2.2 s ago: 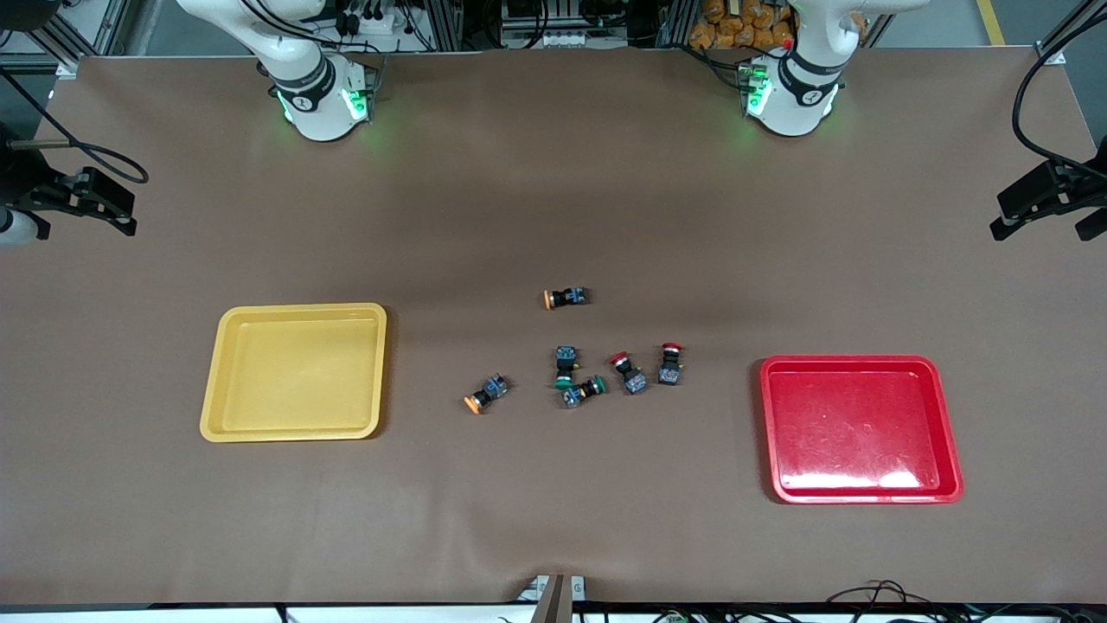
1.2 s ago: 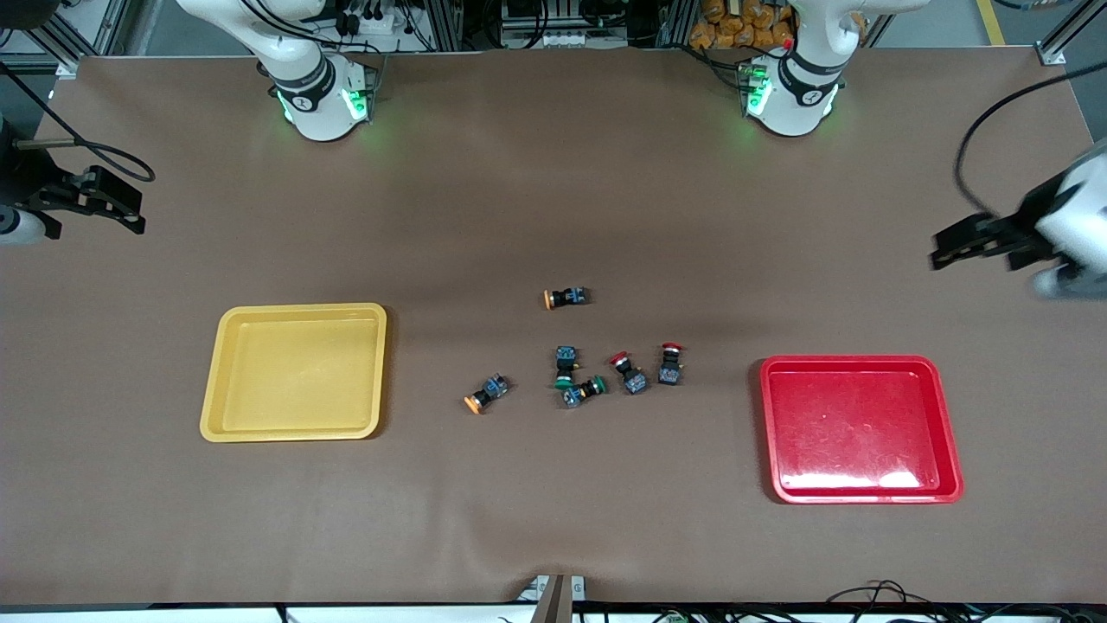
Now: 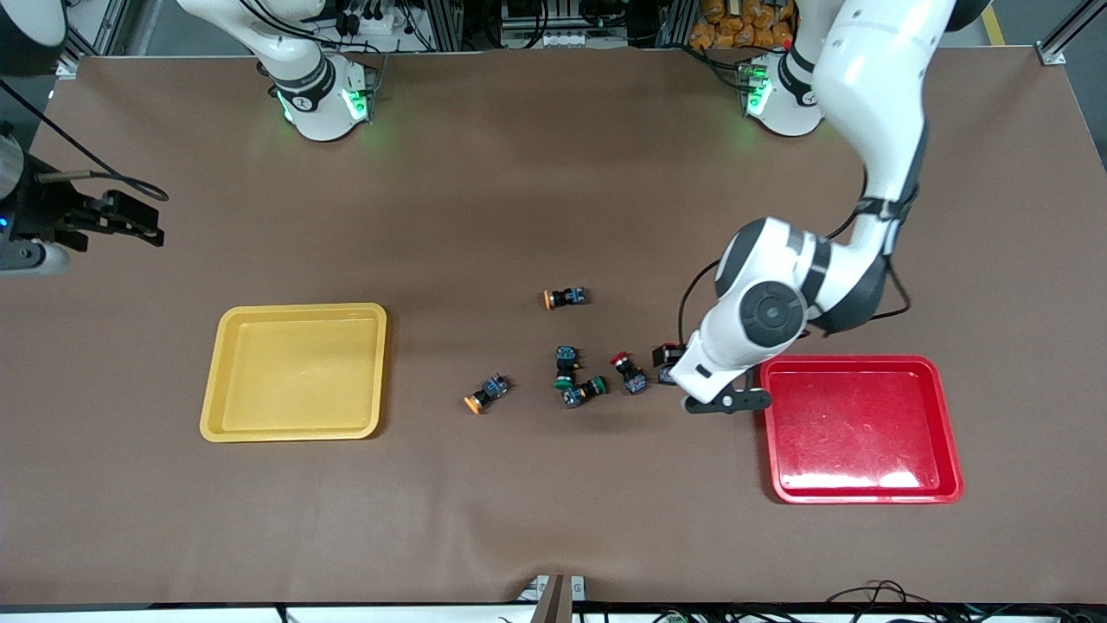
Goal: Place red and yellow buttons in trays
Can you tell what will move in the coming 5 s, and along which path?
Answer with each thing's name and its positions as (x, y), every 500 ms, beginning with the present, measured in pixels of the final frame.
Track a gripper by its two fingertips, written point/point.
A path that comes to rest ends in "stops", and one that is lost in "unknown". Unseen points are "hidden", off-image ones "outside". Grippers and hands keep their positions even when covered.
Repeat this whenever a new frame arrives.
red push button: (669, 363) hidden hidden hidden hidden hidden (882, 414) stops
yellow push button: (486, 395) (486, 395) (486, 395) (486, 395) (486, 395) (486, 395) (486, 395) (482, 395) (476, 397) (470, 398) (409, 391)
robot's left gripper: (667, 363)/(717, 359) (651, 374)/(698, 371) (649, 375)/(691, 374) (668, 378)/(688, 377) (744, 405)/(766, 403) (843, 414)/(866, 415) (871, 425)/(893, 427) (855, 435)/(904, 439) (757, 436)/(802, 427) (663, 410)/(703, 389) (627, 387)/(664, 365)
robot's right gripper: (90, 245)/(160, 240) (92, 252)/(160, 248) (98, 263)/(163, 259) (129, 287)/(190, 282) (252, 324)/(301, 343) (355, 363)/(388, 399) (433, 379)/(459, 418) (465, 385)/(489, 423) (477, 383)/(501, 416) (477, 399)/(486, 411) (407, 400)/(419, 410)

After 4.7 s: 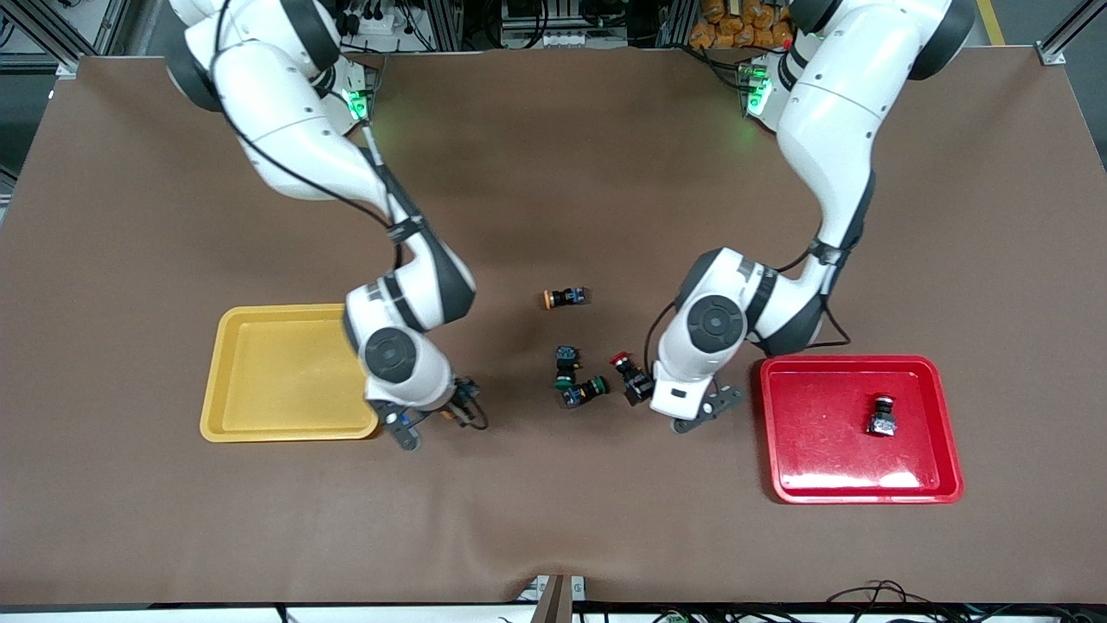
red push button: (630, 374) (630, 374) hidden hidden hidden hidden hidden hidden hidden (848, 408) (848, 408)
yellow push button: (458, 396) (367, 387) (301, 361) (280, 358) (280, 361) hidden (280, 362) stops
robot's left gripper: (640, 397)/(678, 375) (624, 384)/(661, 362) (633, 380)/(650, 369) (661, 397)/(679, 386) (748, 419)/(769, 412) (814, 416)/(838, 417) (837, 412)/(860, 417) (829, 414)/(874, 424) (857, 431)/(916, 440) (902, 394)/(970, 398) (946, 325)/(1022, 328)
robot's right gripper: (450, 397)/(460, 409) (362, 395)/(376, 404) (297, 366)/(313, 369) (267, 365)/(281, 367) (259, 371)/(292, 374) (326, 361)/(366, 374) (409, 336)/(444, 365) (501, 294)/(525, 334) (546, 270)/(569, 309) (557, 272)/(578, 310) (563, 276)/(579, 304)

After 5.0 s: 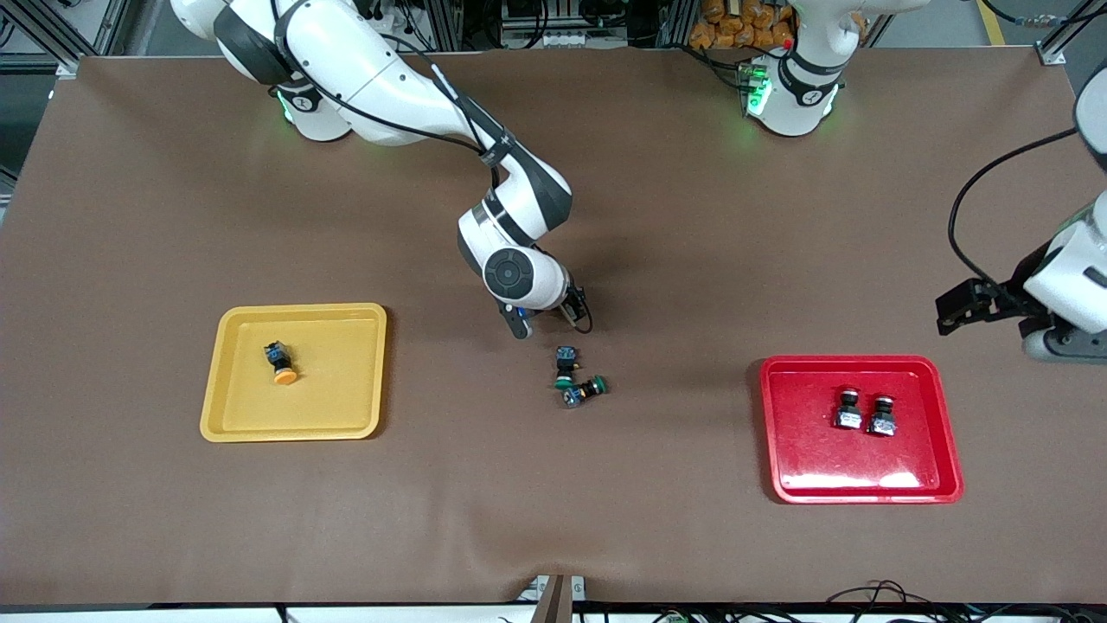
yellow push button: (566, 298) (523, 302) (481, 306) (388, 338) (340, 353) (333, 362) stops
robot's left gripper: (944, 329)/(1020, 332) (967, 291)/(1047, 294) (994, 243)/(1076, 244) (980, 215)/(1059, 216) (981, 213)/(1060, 214) (984, 213)/(1064, 213) (985, 213)/(1064, 214) (994, 214)/(1075, 215) (997, 217)/(1078, 216) (996, 215)/(1077, 215) (999, 192)/(1080, 192)
robot's right gripper: (563, 276)/(579, 304) (566, 292)/(573, 305) (480, 298)/(491, 311) (385, 332)/(399, 341) (338, 347)/(353, 352) (315, 353)/(352, 360) (295, 391)/(343, 397) (203, 359)/(265, 364) (138, 242)/(213, 246) (115, 219)/(185, 225) (110, 216)/(178, 217)

